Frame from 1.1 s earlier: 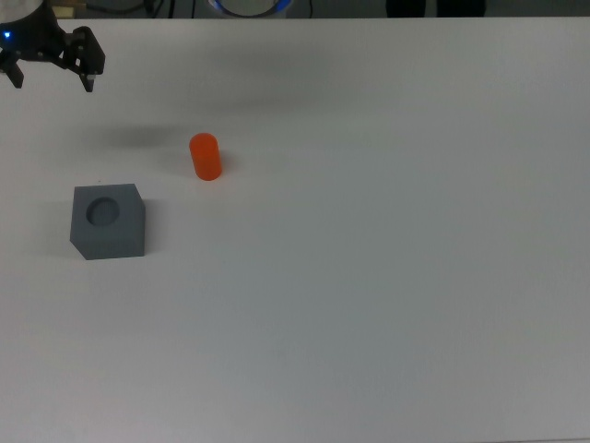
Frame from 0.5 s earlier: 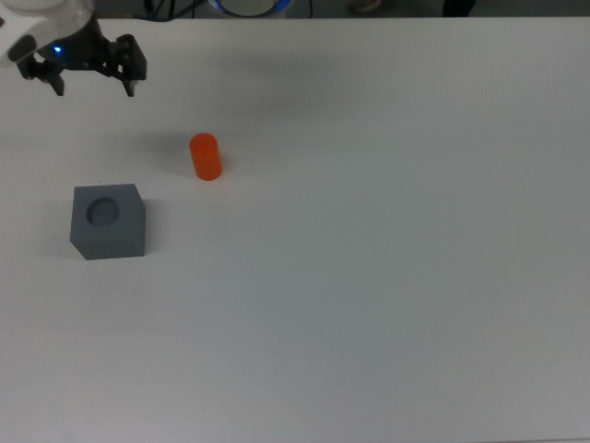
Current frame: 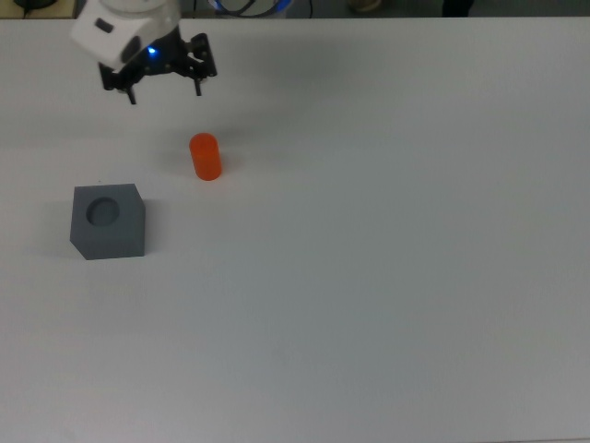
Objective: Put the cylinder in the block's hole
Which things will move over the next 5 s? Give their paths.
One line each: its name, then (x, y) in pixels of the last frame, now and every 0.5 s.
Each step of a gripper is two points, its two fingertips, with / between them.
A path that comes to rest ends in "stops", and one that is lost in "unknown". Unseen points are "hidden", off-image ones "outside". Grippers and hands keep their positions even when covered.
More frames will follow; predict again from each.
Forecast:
orange cylinder: (206, 157) (206, 157) (207, 158) (193, 159) (99, 163) (82, 197) (86, 201) (98, 200) (107, 195) stops
gray block with round hole: (108, 221) (108, 221) (108, 221) (108, 221) (108, 221) (108, 221) (108, 221) (110, 221) (118, 214) stops
gripper: (137, 99)/(197, 91) (179, 128)/(233, 116) (187, 157)/(229, 145) (189, 162)/(217, 155) (68, 155)/(105, 156) (64, 193)/(98, 194) (69, 197)/(103, 197) (83, 192)/(117, 192) (83, 185)/(127, 184) (56, 136)/(123, 136) (69, 97)/(137, 95)

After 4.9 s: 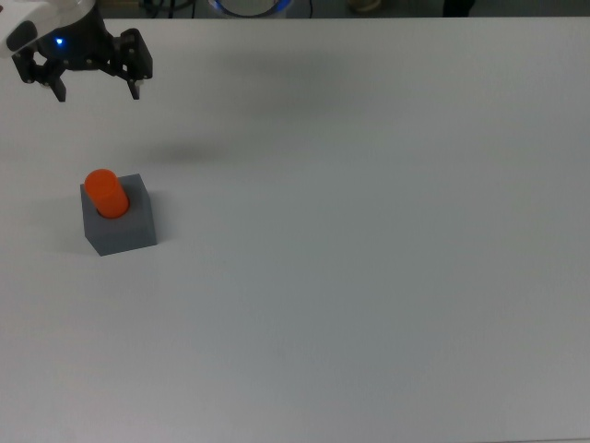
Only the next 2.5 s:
gripper: (66, 96)/(134, 94) (80, 99)/(147, 96) (81, 100)/(148, 97) stops

